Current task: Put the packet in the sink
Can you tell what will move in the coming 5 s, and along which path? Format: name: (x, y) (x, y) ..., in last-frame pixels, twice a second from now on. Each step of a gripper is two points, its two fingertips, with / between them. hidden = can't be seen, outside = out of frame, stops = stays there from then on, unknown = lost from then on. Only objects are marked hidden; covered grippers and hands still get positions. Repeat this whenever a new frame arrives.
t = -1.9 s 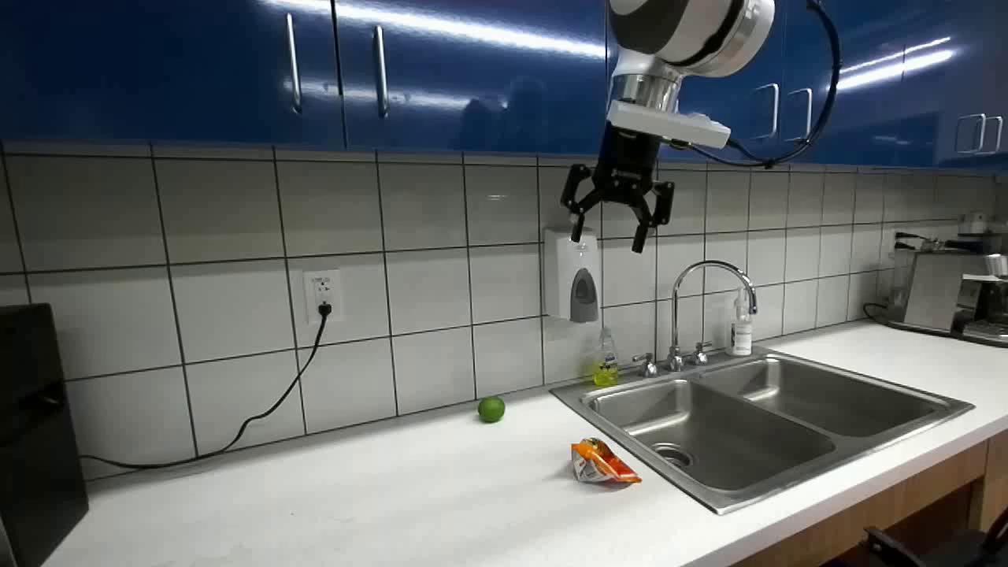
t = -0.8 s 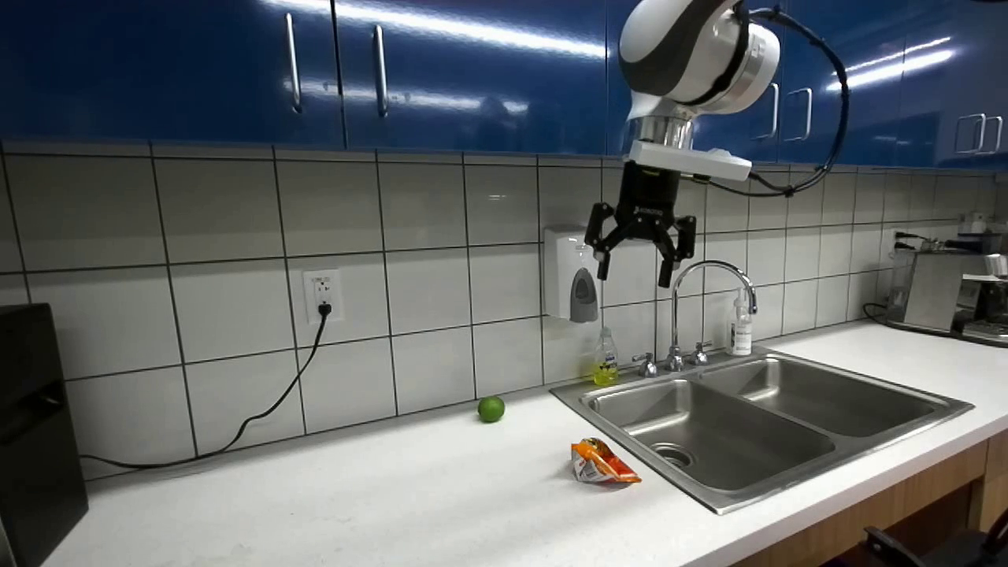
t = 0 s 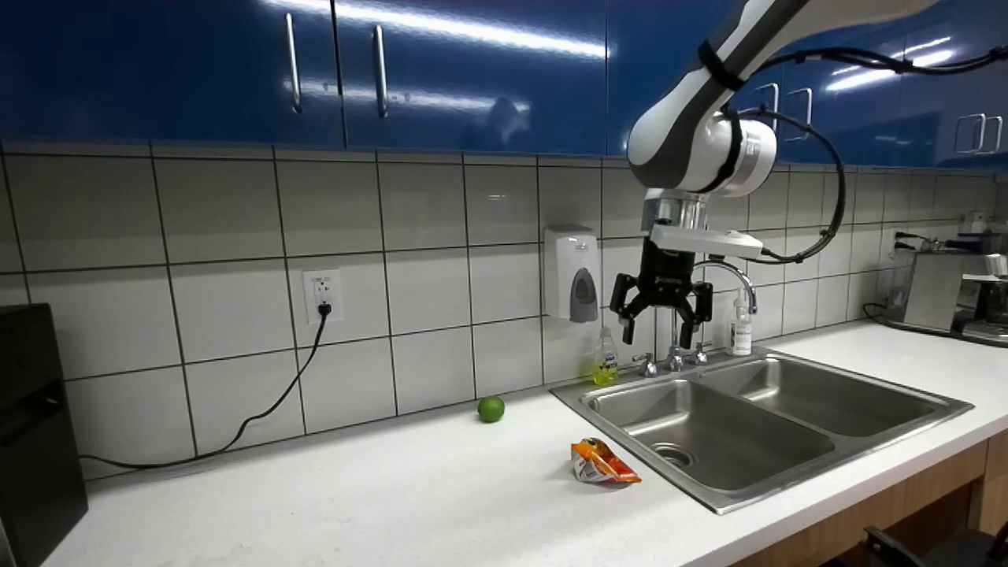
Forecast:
orange snack packet: (602, 463) (602, 463) (602, 463) (602, 463) (602, 463) (602, 463) (603, 464) (600, 461) (596, 454) (591, 448) (592, 433)
gripper: (682, 347)/(630, 344) (673, 388)/(625, 386) (657, 413)/(610, 413) (647, 430)/(601, 431) (642, 440)/(597, 441) (637, 446)/(592, 448) (627, 453)/(596, 454) (611, 456)/(606, 456) (607, 456)/(607, 456) (596, 443)/(596, 443) (589, 422)/(589, 422)

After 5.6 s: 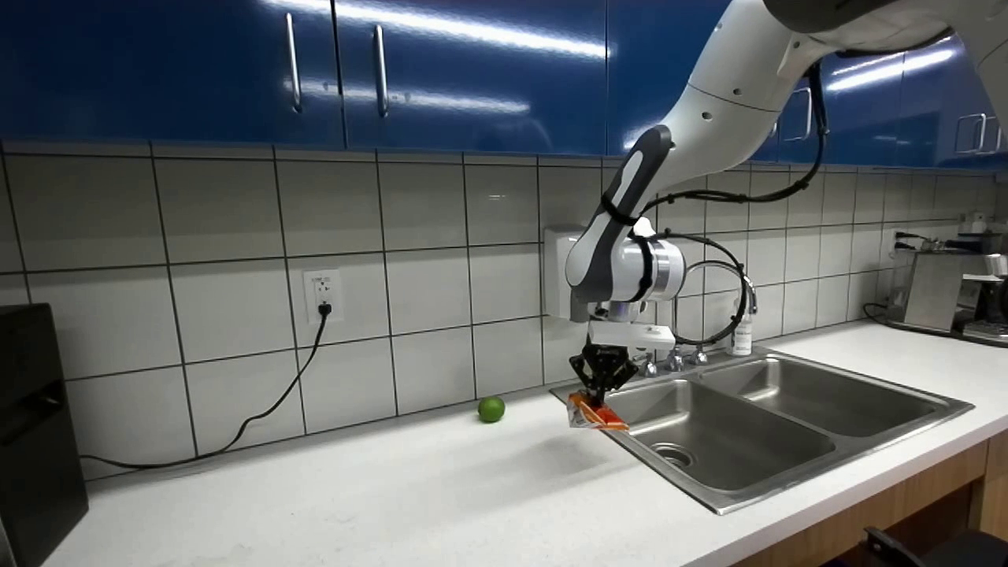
orange snack packet: (594, 414) (633, 395) (674, 383) (695, 383) (711, 402) (721, 420) (716, 432) (711, 437) (710, 441) (712, 460) (716, 478)
gripper: (597, 407)/(597, 407) (634, 388)/(634, 388) (676, 376)/(675, 376) (698, 375)/(698, 375) (714, 397)/(713, 396) (723, 414)/(722, 414) (719, 427)/(719, 427) (713, 432)/(712, 432) (712, 432)/(712, 432) (714, 457)/(714, 457) (724, 479)/(723, 479)

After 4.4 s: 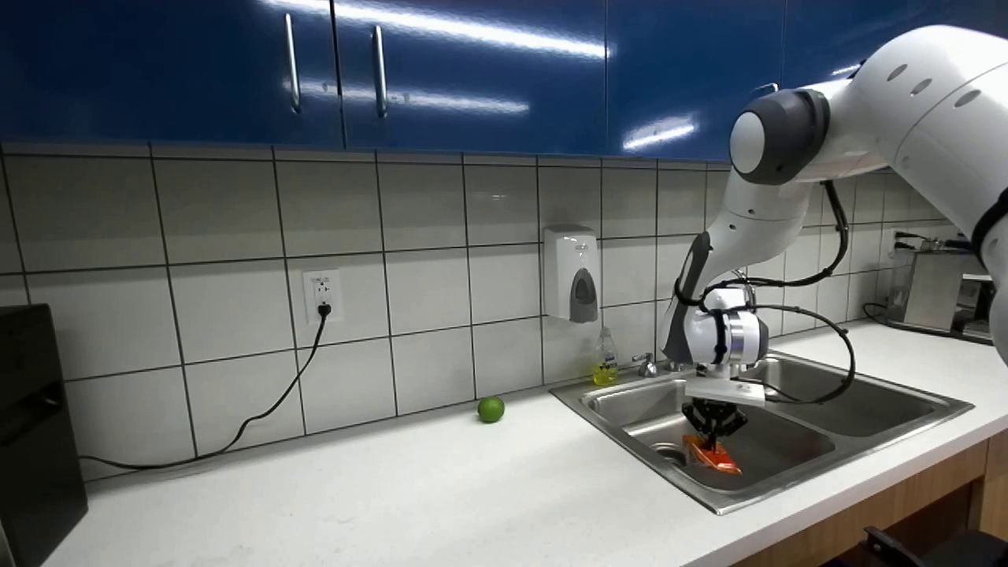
orange snack packet: (710, 455) (716, 477) stops
gripper: (713, 449)/(712, 449) (724, 479)/(723, 479) (732, 473)/(711, 470) (732, 453)/(690, 446) (722, 432)/(678, 425) (718, 421)/(674, 419) (712, 428)/(670, 434) (703, 443)/(666, 457) (697, 443)/(661, 460) (695, 432)/(660, 448) (700, 426)/(664, 442)

